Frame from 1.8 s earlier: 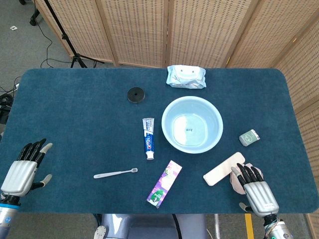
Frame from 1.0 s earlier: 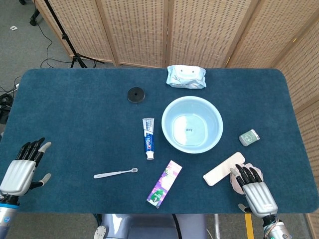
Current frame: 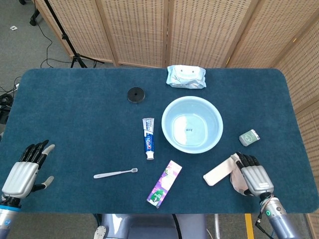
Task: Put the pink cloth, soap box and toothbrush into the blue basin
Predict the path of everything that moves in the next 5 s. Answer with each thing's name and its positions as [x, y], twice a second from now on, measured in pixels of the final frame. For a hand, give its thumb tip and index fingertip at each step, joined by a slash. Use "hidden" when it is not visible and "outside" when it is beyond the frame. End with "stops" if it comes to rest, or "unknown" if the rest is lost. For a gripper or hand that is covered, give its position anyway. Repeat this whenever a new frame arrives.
pink cloth: [246, 179] [248, 181] [249, 183] [247, 177] [238, 156] [219, 144] [201, 133] [195, 131] stops
left robot hand: [53, 177]/[54, 145] [53, 177]/[54, 146] [54, 177]/[55, 145] [54, 177]/[55, 145] [53, 177]/[54, 145] [53, 177]/[54, 145] [55, 178]/[56, 146] [55, 177]/[55, 146] [54, 177]/[54, 145] [56, 179]/[57, 147] [58, 180]/[60, 149]
right robot hand: [240, 190]/[231, 156] [244, 192]/[239, 163] [249, 194]/[245, 170] [247, 186]/[244, 167] [240, 166]/[235, 147] [221, 153]/[215, 134] [202, 141]/[197, 123] [198, 141]/[189, 113] [205, 145]/[193, 111] [225, 168]/[216, 133] [232, 194]/[225, 161]

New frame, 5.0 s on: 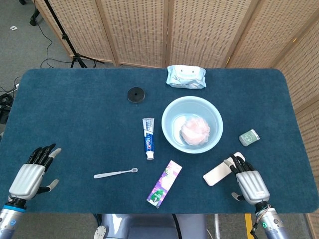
long pale pink box: [224, 169] [224, 169] [224, 169] [224, 169] [225, 170] [229, 170] [237, 164] [243, 152] [228, 141] [205, 133] [195, 132]
right robot hand: [232, 194]/[225, 161] [224, 190]/[216, 166] [220, 186]/[213, 167] [218, 184]/[211, 167] [218, 186]/[212, 171] [221, 186]/[215, 170] [227, 179]/[222, 163] [231, 167]/[227, 151] [218, 159]/[211, 142] [196, 151]/[188, 135] [188, 148]/[179, 133]

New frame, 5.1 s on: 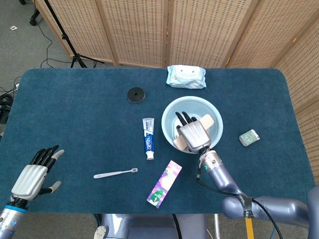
left robot hand: [60, 182]/[63, 150] [60, 182]/[64, 151] [60, 182]/[64, 151] [62, 183]/[66, 152] [64, 185]/[68, 154] [65, 186]/[70, 155] [72, 184]/[76, 153] [84, 181]/[88, 159] [97, 179]/[100, 165] [105, 179]/[107, 168] [106, 179]/[108, 169]
right robot hand: [187, 148]/[177, 133] [185, 144]/[174, 117] [210, 153]/[198, 123] [222, 175]/[211, 145] [232, 191]/[223, 161] [237, 191]/[230, 157] [240, 189]/[234, 155] [241, 189]/[235, 154] stops

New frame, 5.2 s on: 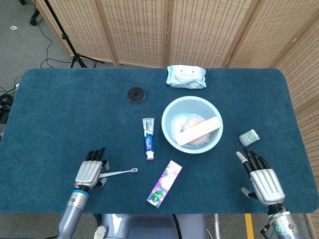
white toothbrush: [116, 173] [116, 173] [115, 177] [112, 173] [110, 164] [114, 149] [127, 135] [145, 121] [164, 114] [183, 111] [192, 117]
left robot hand: [106, 179]/[108, 169] [108, 179]/[110, 170] [107, 178]/[108, 173] [104, 174]/[105, 169] [102, 165]/[102, 160] [105, 151]/[105, 146] [117, 136]/[118, 131] [135, 121]/[136, 117] [153, 113]/[154, 109] [172, 110]/[173, 106] [181, 116]/[183, 109]
right robot hand: [242, 188]/[237, 152] [242, 189]/[237, 153] [241, 189]/[236, 153] [241, 190]/[236, 154] [241, 190]/[236, 154] [242, 190]/[237, 154] [245, 189]/[240, 153] [248, 187]/[244, 152] [253, 186]/[251, 150] [258, 184]/[259, 148] [260, 183]/[260, 147]

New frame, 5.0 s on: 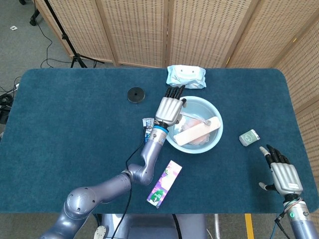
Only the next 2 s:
white toothbrush: [192, 117] [189, 123] stops
left robot hand: [181, 116]/[183, 109] [179, 118]/[186, 91] [148, 115]/[155, 85] [98, 129]/[105, 98] [68, 150]/[73, 118]
right robot hand: [260, 183]/[260, 147] [259, 184]/[259, 148] [256, 185]/[256, 149] [251, 187]/[247, 151] [246, 189]/[241, 153]

